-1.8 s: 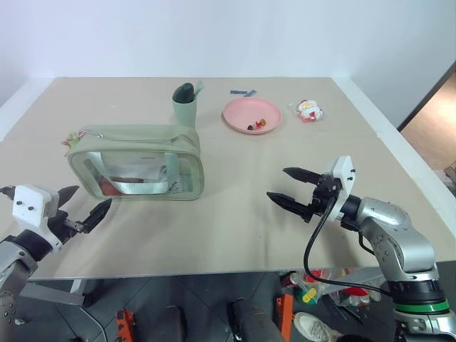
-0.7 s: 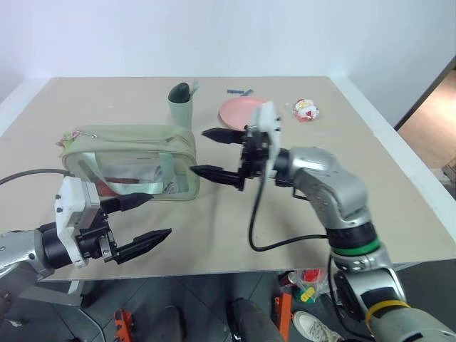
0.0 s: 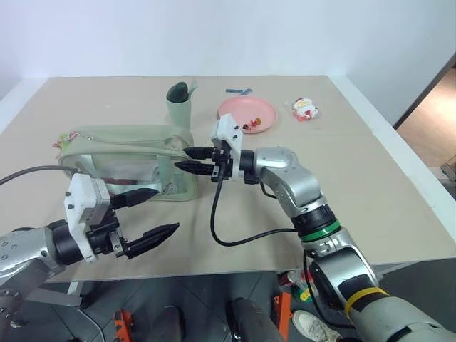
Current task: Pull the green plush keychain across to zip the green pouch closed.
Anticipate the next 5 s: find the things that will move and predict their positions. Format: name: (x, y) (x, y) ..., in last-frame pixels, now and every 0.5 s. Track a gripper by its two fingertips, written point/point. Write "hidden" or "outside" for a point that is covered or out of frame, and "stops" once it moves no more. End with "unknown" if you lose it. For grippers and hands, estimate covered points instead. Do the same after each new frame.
green pouch with clear window: (130, 162) (169, 169) (208, 173) (234, 167) (234, 153) (232, 154) (228, 166) (224, 172) (223, 173) stops
green plush keychain: (66, 143) (100, 158) (138, 165) (168, 152) (173, 130) (169, 133) (164, 148) (160, 154) (159, 154) (159, 154) (157, 147)
left gripper: (159, 192)/(180, 224) (159, 188)/(180, 220) (160, 184)/(182, 215) (161, 181)/(182, 211) (162, 178)/(182, 209) (162, 181)/(182, 211) (161, 182)/(182, 211) (131, 174)/(152, 186) (138, 162)/(150, 166) (155, 155)/(160, 157) (154, 146)/(157, 148)
right gripper: (182, 150)/(174, 164) (222, 148)/(216, 157) (261, 147)/(255, 153) (286, 148)/(280, 153) (288, 141)/(282, 146) (285, 141)/(279, 146) (283, 153)/(277, 159) (280, 160)/(274, 165) (279, 162)/(272, 168) (277, 164)/(271, 170) (276, 166)/(270, 171)

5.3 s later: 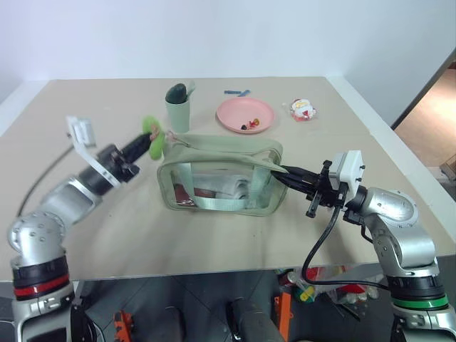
green pouch with clear window: (222, 175) (222, 175) (221, 175) (220, 175) (219, 175) (221, 175) (225, 176) (229, 175) (231, 175) stops
green plush keychain: (153, 138) (224, 123) (223, 150) (212, 163) (210, 172) (211, 172) (214, 170) (217, 169) (220, 169) (221, 168) (214, 170)
left gripper: (150, 133)/(153, 136) (220, 114)/(223, 120) (215, 134)/(224, 147) (174, 137)/(193, 164) (147, 153)/(168, 176) (162, 155)/(175, 165) (172, 159)/(176, 163) (176, 159)/(180, 162) (179, 159)/(182, 162) stops
right gripper: (276, 166)/(270, 172) (276, 166)/(269, 172) (275, 166)/(269, 172) (273, 163)/(267, 169) (273, 163)/(266, 169) (276, 165)/(269, 173) (280, 138)/(267, 167) (256, 147)/(239, 181) (240, 166)/(222, 194) (242, 168)/(222, 192) (231, 167)/(217, 182)

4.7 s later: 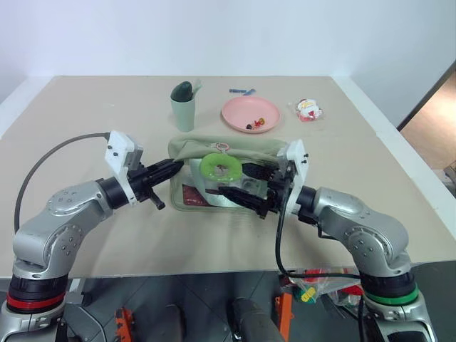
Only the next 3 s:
green pouch with clear window: (233, 175) (235, 175) (237, 173) (237, 168) (238, 162) (236, 159) (232, 157)
green plush keychain: (221, 167) (210, 171) (213, 171) (261, 158) (310, 145) (311, 164) (289, 190)
left gripper: (180, 160)/(184, 163) (183, 160)/(186, 164) (184, 158)/(187, 162) (184, 150)/(188, 154) (185, 143)/(189, 145) (184, 140)/(188, 142) (180, 142)/(183, 143)
right gripper: (239, 167)/(218, 188) (227, 167)/(216, 178) (228, 164)/(224, 168) (277, 149)/(273, 153) (325, 134)/(321, 138) (322, 155)/(318, 160) (293, 184)/(289, 189)

